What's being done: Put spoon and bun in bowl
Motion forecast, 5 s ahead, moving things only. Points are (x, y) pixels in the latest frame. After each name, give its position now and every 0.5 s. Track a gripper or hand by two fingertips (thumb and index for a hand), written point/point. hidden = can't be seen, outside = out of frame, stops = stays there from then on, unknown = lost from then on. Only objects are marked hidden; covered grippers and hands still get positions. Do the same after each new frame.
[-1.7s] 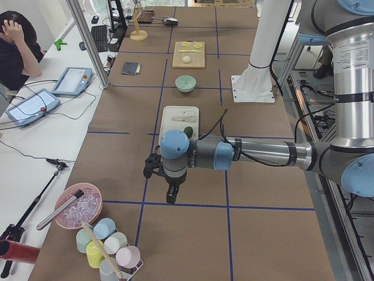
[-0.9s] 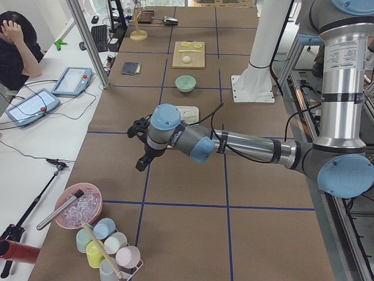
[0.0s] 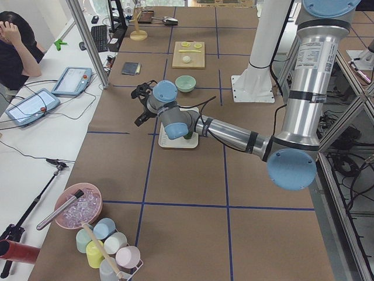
white spoon: hidden hidden hidden (185, 119) (185, 119) (185, 119) (184, 115) (183, 110) (183, 103) (182, 94) (181, 85)
robot's left gripper: (140, 123)/(153, 113) (152, 121)/(161, 109) (166, 119)/(169, 107) (175, 120)/(177, 110) (177, 121)/(178, 112) (178, 121)/(179, 114) (178, 121)/(179, 116) (178, 116)/(178, 114) (176, 102)/(175, 100) (172, 87)/(171, 85) (176, 85)/(175, 83)

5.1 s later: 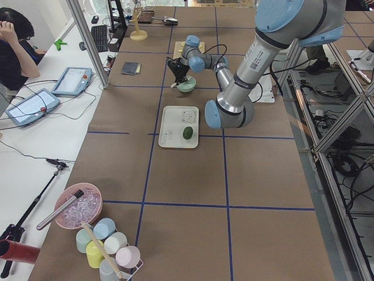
hand on the left: (2, 33)/(0, 25) (2, 34)/(0, 26) (2, 35)/(0, 27) (3, 35)/(0, 29) (5, 36)/(0, 37) stops
robot's left gripper: (177, 85)/(176, 83) (179, 86)/(178, 84) (180, 86)/(178, 81) (177, 89)/(178, 79) (157, 102)/(164, 92) (138, 149)/(149, 135) (161, 191)/(169, 172) (167, 195)/(174, 175) stops
robot's right gripper: (187, 2)/outside (187, 2)/outside (187, 2)/outside (186, 0)/outside (185, 4)/outside (183, 14)/(181, 10) (184, 29)/(183, 24) (187, 47)/(185, 41) (186, 56)/(184, 49) (188, 60)/(186, 53) (188, 61)/(187, 56)

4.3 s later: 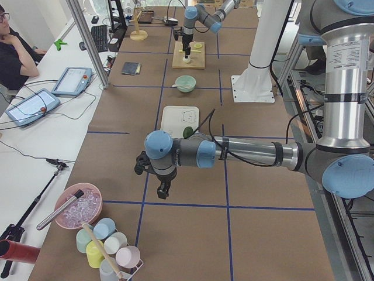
round white bun: (186, 59) (186, 59) (186, 59) (185, 62) (186, 75) (187, 81) stops
robot's right gripper: (187, 59)/(185, 52) (189, 61)/(187, 55) (188, 59)/(187, 58) (187, 61)/(186, 61) (187, 74)/(187, 73) (188, 83)/(188, 82) (187, 85)/(188, 81) (179, 74)/(179, 66) (171, 42)/(169, 36) (174, 18)/(171, 11) (186, 12)/(185, 5)

